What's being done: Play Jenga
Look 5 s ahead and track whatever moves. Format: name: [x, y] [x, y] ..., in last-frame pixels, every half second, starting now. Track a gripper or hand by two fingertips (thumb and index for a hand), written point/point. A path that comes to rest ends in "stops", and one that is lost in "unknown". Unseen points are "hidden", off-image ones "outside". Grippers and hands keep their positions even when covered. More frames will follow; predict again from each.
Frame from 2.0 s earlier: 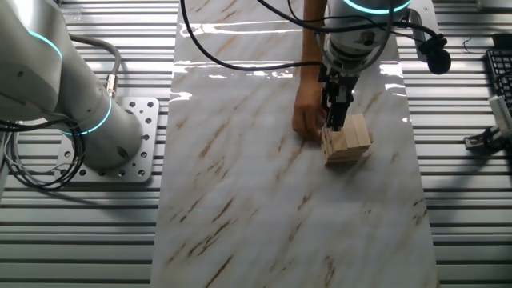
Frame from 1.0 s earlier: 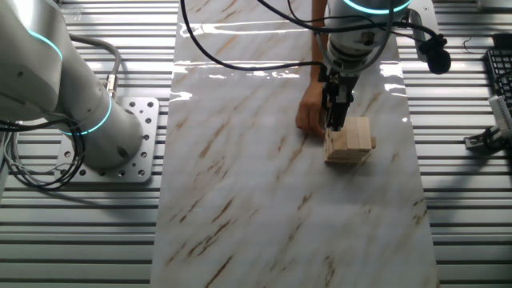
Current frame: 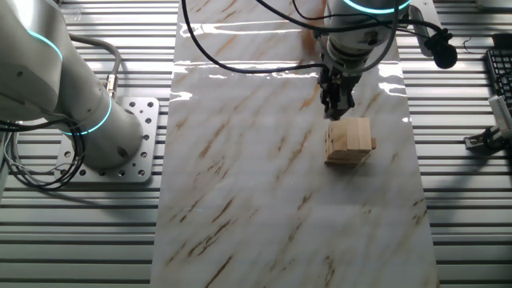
human hand: [324, 50]/[314, 62] [335, 108]/[320, 123] [340, 120]/[327, 136] [342, 120]/[329, 137] [343, 120]/[330, 137] [328, 20]/[316, 32] outside outside outside outside outside
gripper: [324, 95]/[328, 117] [326, 105]/[327, 109] stops

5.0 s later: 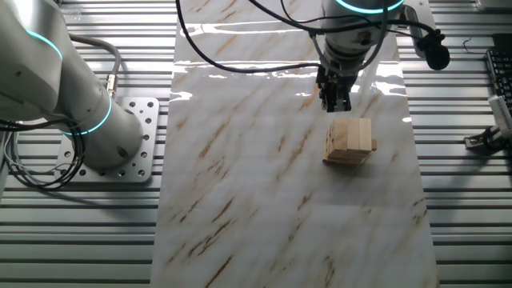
gripper: [326, 106]/[326, 106] [326, 106]/[326, 106] [326, 106]/[326, 106] [329, 106]/[329, 106] [337, 109]/[337, 109] [346, 110]/[346, 110] [352, 113]/[352, 113] [359, 117]/[359, 117] [364, 118]/[364, 118] [366, 122]/[366, 122] [370, 120]/[370, 120]

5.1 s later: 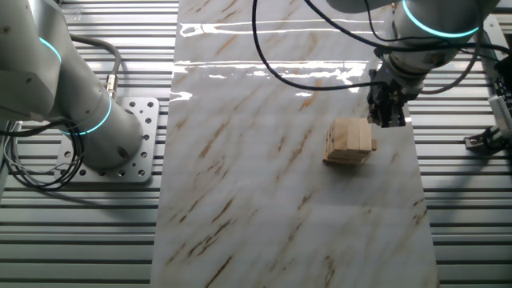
gripper: [371, 120]/[371, 120] [371, 124]/[371, 124] [375, 125]/[375, 125] [375, 125]/[375, 125] [375, 126]/[375, 126] [376, 125]/[376, 125] [374, 125]/[374, 125] [375, 125]/[375, 125] [376, 125]/[376, 125] [382, 132]/[382, 132] [393, 135]/[393, 135]

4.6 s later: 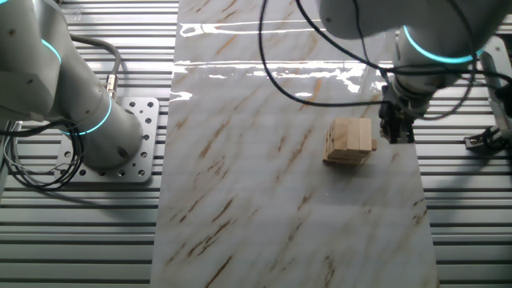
gripper: [385, 134]/[385, 134] [396, 136]/[396, 136] [401, 139]/[401, 139] [402, 140]/[402, 140] [403, 137]/[404, 145] [403, 137]/[404, 145] [399, 139]/[399, 147] [397, 139]/[398, 147] [394, 140]/[395, 148] stops

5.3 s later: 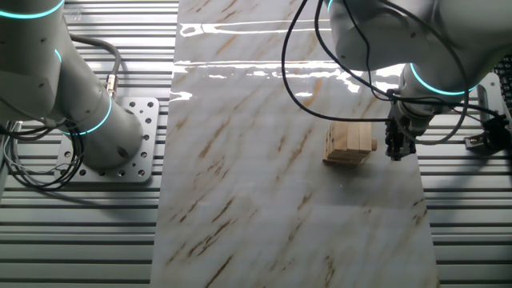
gripper: [390, 137]/[391, 153] [389, 139]/[389, 154] [389, 139]/[389, 154] [388, 139]/[388, 155] [385, 140]/[385, 156] [384, 141]/[384, 156] [382, 141]/[382, 156] [380, 141]/[380, 156] stops

